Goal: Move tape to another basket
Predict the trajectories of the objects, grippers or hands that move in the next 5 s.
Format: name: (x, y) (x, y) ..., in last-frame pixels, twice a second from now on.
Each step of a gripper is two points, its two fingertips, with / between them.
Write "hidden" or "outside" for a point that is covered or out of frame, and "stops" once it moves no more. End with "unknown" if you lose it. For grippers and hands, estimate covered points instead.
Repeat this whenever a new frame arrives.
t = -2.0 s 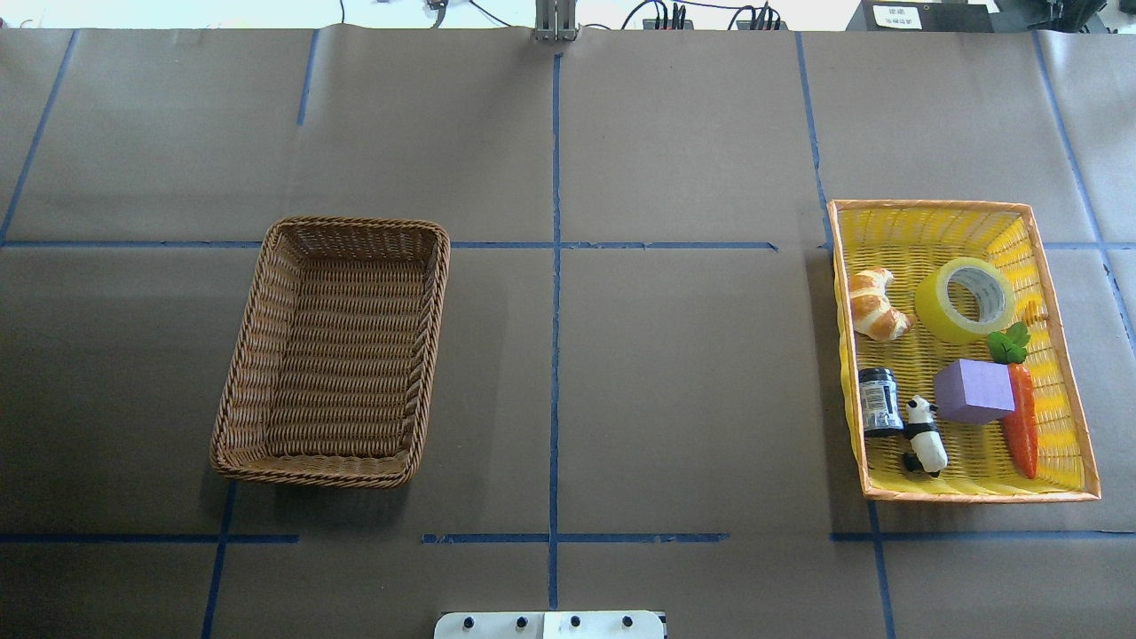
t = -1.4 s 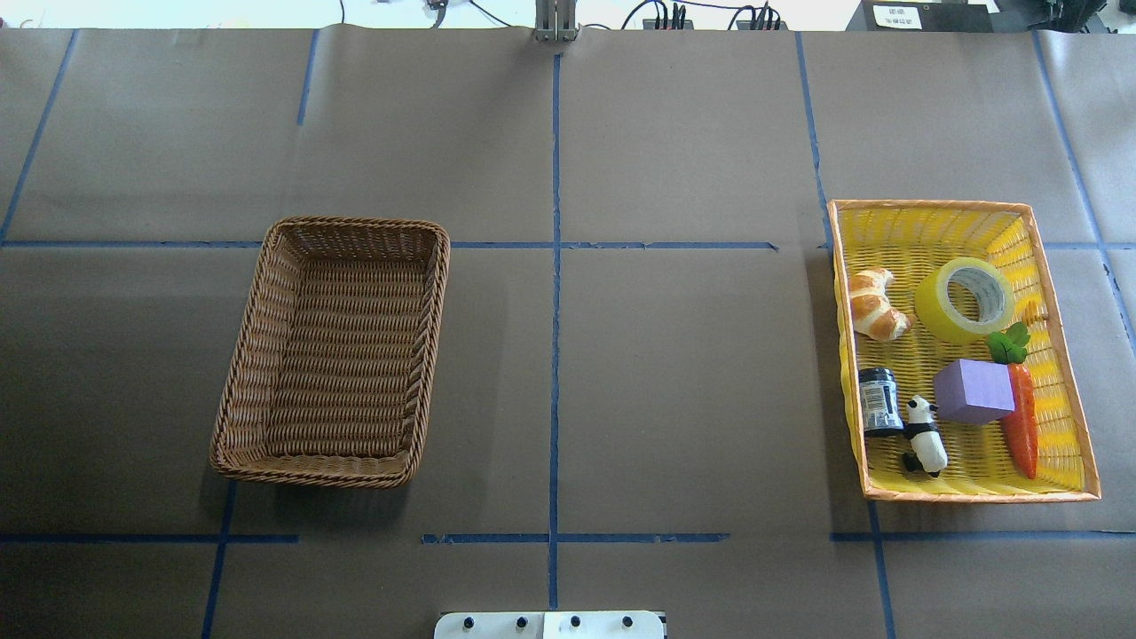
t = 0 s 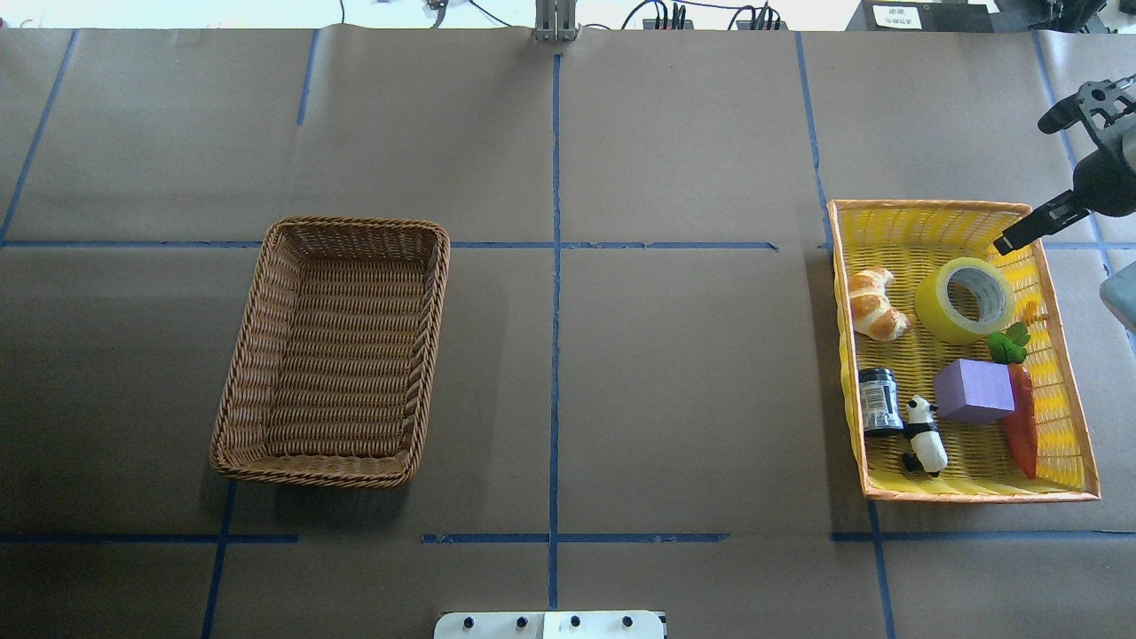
yellow tape roll: (964, 300) (964, 300) (964, 300) (964, 300) (972, 296) (980, 292) (981, 251) (920, 236) (858, 220) (801, 239) (747, 286)
robot's left gripper: outside outside outside outside outside outside outside outside outside (88, 241)/(116, 217) (228, 260)/(247, 218)
robot's right gripper: (997, 250)/(1046, 224) (982, 276)/(1030, 249) (972, 291)/(1016, 264) (965, 300)/(1006, 275) (972, 298)/(990, 286) (1002, 278)/(1012, 272) (1009, 237)/(1020, 234) (963, 211)/(975, 211) (881, 213)/(891, 216) (806, 242)/(814, 246) (754, 303)/(758, 304)

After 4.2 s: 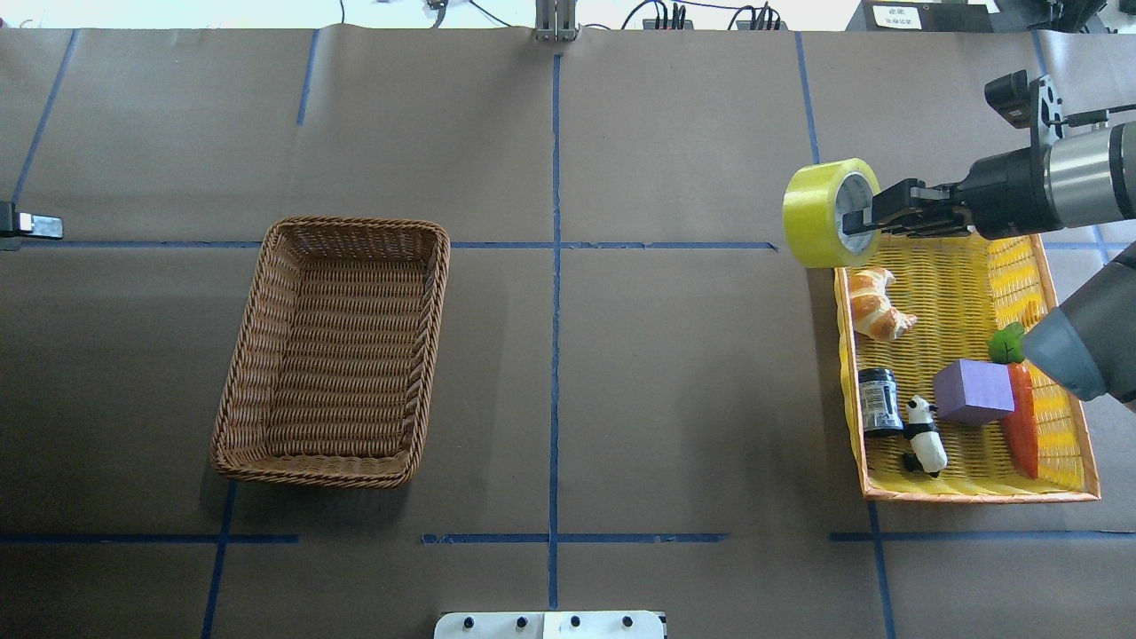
yellow tape roll: (831, 213) (777, 260) (724, 307) (677, 330) (613, 335) (589, 355) (564, 380) (552, 392) (554, 392) (572, 415) (553, 390)
robot's left gripper: (18, 238)/(58, 228) (147, 251)/(169, 218) (295, 264)/(312, 213) (436, 314)/(452, 259) (499, 366)/(513, 309) (532, 359)/(540, 290) (547, 365)/(556, 296) (565, 397)/(577, 331) (589, 394)/(597, 363) (593, 386)/(596, 371) (575, 359)/(577, 343)
robot's right gripper: (848, 223)/(857, 226) (780, 267)/(786, 270) (733, 319)/(737, 319) (662, 334)/(666, 335) (617, 341)/(621, 344) (589, 368)/(594, 370) (566, 397)/(571, 399) (554, 397)/(559, 399) (551, 397)/(557, 400) (560, 391)/(581, 401) (594, 369)/(613, 381)

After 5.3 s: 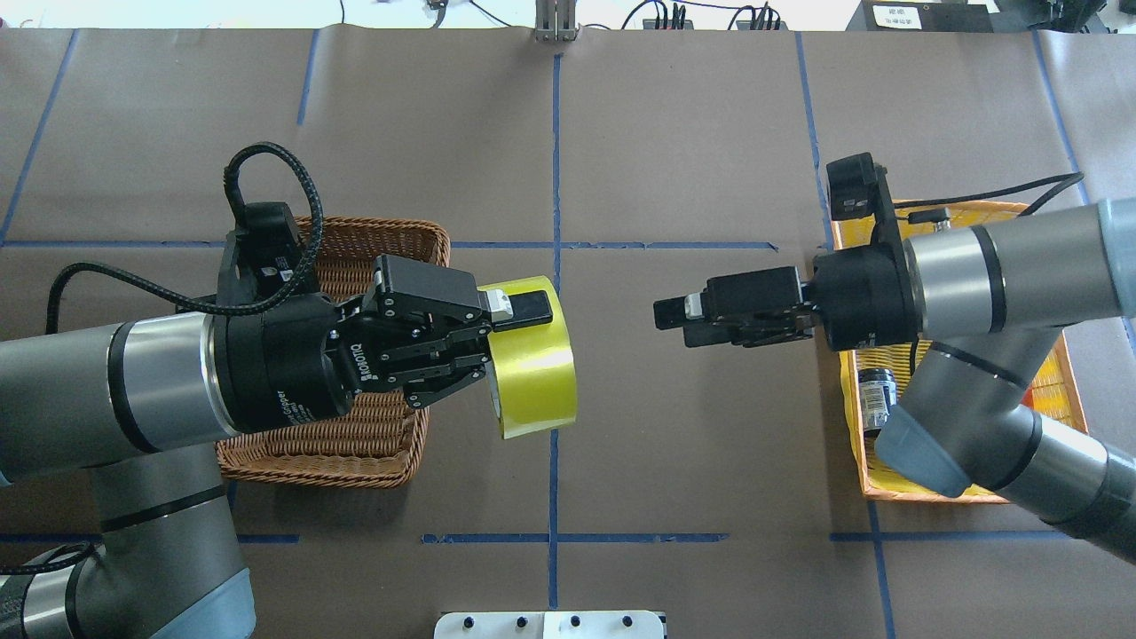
yellow tape roll: (529, 357) (467, 334) (406, 311) (376, 310) (356, 317) (337, 324) stops
robot's left gripper: (545, 323)/(546, 307) (503, 302)/(510, 291) (426, 293)/(439, 287) (363, 306)/(377, 303) (350, 324)/(366, 322) (277, 301)/(345, 312) (42, 220)/(110, 249) outside outside outside outside
robot's right gripper: (651, 322)/(676, 339) (750, 202)/(792, 238) (807, 195)/(864, 213) (945, 207)/(1008, 194) (1094, 226)/outside outside outside outside stops

